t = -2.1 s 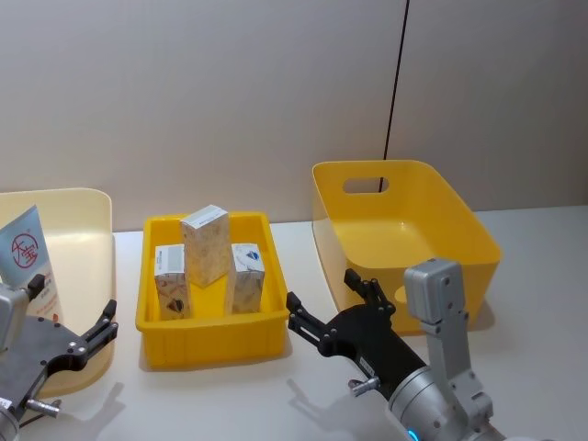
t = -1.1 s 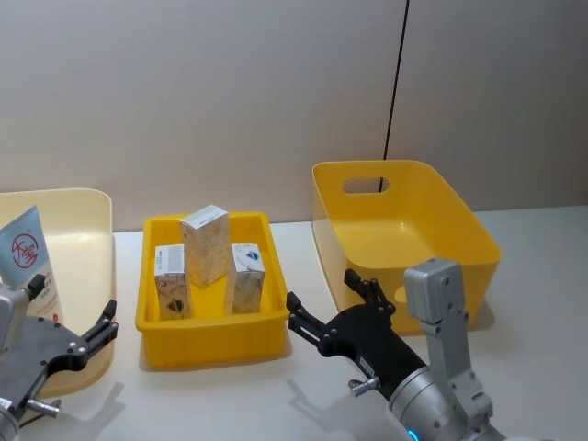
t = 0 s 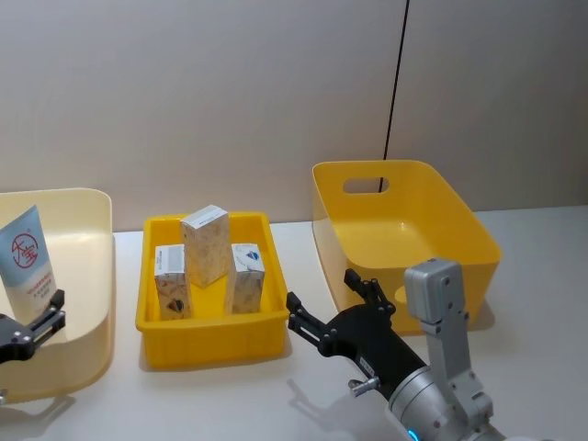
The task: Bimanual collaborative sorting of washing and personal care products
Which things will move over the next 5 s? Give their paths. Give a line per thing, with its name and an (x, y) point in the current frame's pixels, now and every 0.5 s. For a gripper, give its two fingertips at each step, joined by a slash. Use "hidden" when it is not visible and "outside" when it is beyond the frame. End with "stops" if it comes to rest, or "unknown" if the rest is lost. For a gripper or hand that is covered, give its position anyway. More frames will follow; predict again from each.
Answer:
blue and white cleanser tube: (28, 277) (28, 277) (28, 277) (28, 277) (28, 277) (28, 277) (39, 251) (50, 225) (75, 219) (124, 243) (144, 264)
robot's left gripper: outside/(54, 288) outside/(40, 277) outside/(47, 265) outside/(51, 249) (14, 236)/(41, 241) (20, 236)/(33, 238) (10, 202)/(22, 205) (22, 166)/(34, 171) (71, 165)/(81, 172) (123, 194)/(131, 202) (147, 215)/(154, 224)

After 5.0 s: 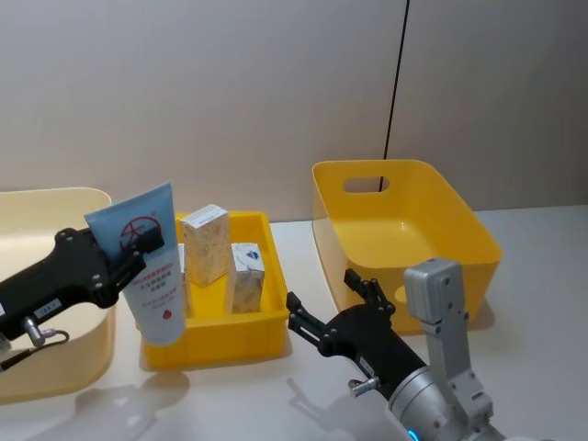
blue and white cleanser tube: (144, 264) (156, 281) (160, 287) stops
robot's left gripper: (147, 215)/(154, 224) (160, 232)/(167, 241) (164, 237)/(171, 247) stops
robot's right gripper: (290, 299)/(346, 275) (289, 299)/(346, 275) (270, 305)/(324, 275) (230, 319)/(280, 279) (180, 342)/(225, 293) (157, 328)/(207, 280) (138, 330)/(189, 281) (126, 339)/(176, 289) (133, 338)/(185, 288) (141, 334)/(193, 286) (152, 324)/(187, 292)

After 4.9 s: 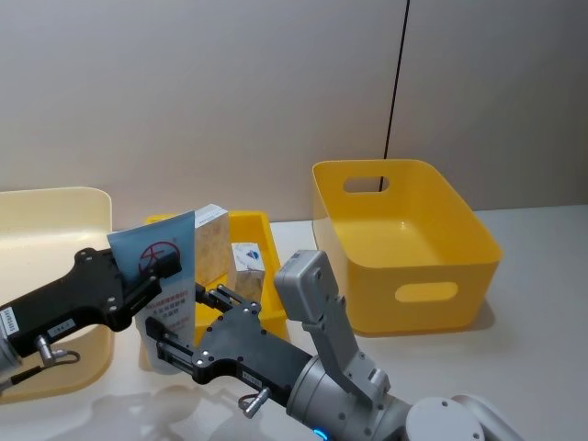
blue and white cleanser tube: (159, 291) (160, 291) (159, 292) (159, 292) (159, 292) (159, 292) (182, 283) (239, 259) (311, 213) (393, 153) (422, 153)
robot's left gripper: (165, 239)/(172, 249) (165, 239)/(172, 249) (165, 239)/(172, 249) (165, 239)/(172, 249) (165, 239)/(172, 249) (163, 230)/(181, 255) (155, 221)/(188, 267) stops
robot's right gripper: (151, 325)/(187, 291) (155, 322)/(185, 293) (157, 320)/(183, 295) (159, 319)/(182, 297) (159, 319)/(182, 297) (159, 319)/(182, 297) (168, 315)/(192, 294) (229, 290)/(253, 273) (311, 231)/(337, 217) (390, 166)/(418, 156) (420, 169)/(449, 161)

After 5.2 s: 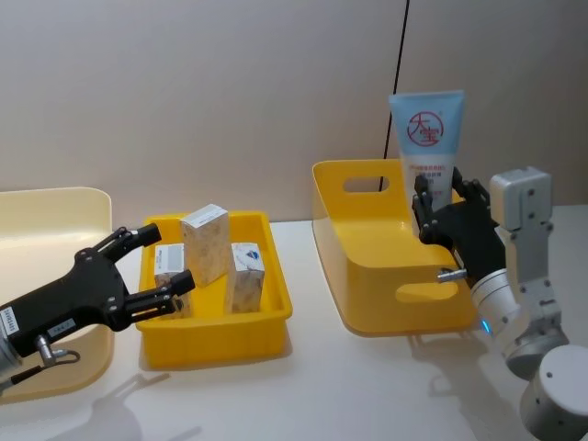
blue and white cleanser tube: (428, 160) (408, 183) (372, 262) stops
robot's left gripper: (155, 221)/(188, 267) (155, 221)/(188, 267) (155, 221)/(188, 267) (155, 221)/(188, 267) (155, 221)/(188, 267) (151, 228)/(189, 272) (138, 243)/(183, 281) (116, 255)/(168, 289) (88, 265)/(148, 295) (53, 272)/(120, 298) (37, 274)/(106, 299)
robot's right gripper: (421, 181)/(449, 174) (407, 207)/(433, 200) (390, 215)/(435, 203) (382, 220)/(440, 204) (382, 220)/(439, 204) (359, 238)/(416, 220) (304, 285)/(360, 262) (290, 299)/(346, 275) (290, 299)/(346, 275) (281, 283)/(337, 259) (263, 272)/(317, 248)

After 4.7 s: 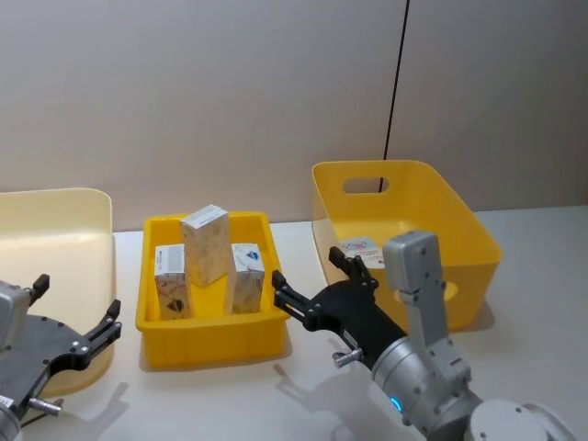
tissue pack with blue logo: (244, 278) (244, 278) (244, 278) (244, 278) (242, 278) (239, 277) (249, 252) (284, 217) (344, 191) (379, 199) (396, 232)
robot's right gripper: (275, 277)/(330, 252) (252, 269)/(306, 246) (232, 270)/(283, 248) (216, 277)/(266, 255) (211, 279)/(253, 261) (220, 275)/(241, 266) (232, 245)/(253, 237) (262, 189)/(285, 181) (332, 158)/(357, 152) (383, 186)/(408, 182) (399, 207)/(423, 203)

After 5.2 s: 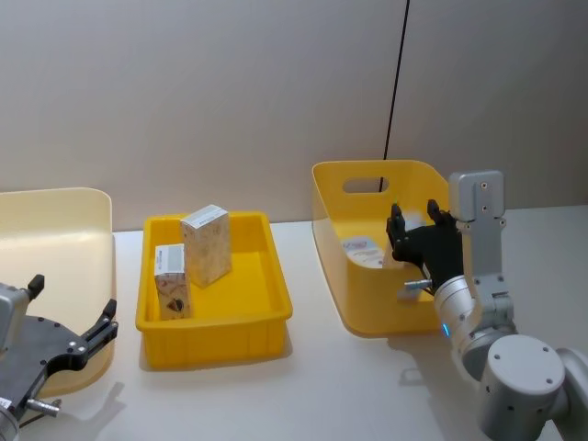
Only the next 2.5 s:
tissue pack with blue logo: (403, 244) (375, 254) stops
robot's right gripper: (397, 210)/(429, 205) (387, 217)/(444, 209) (386, 210)/(446, 201) (381, 187)/(443, 178) (347, 223)/(407, 208) (295, 292)/(351, 268)

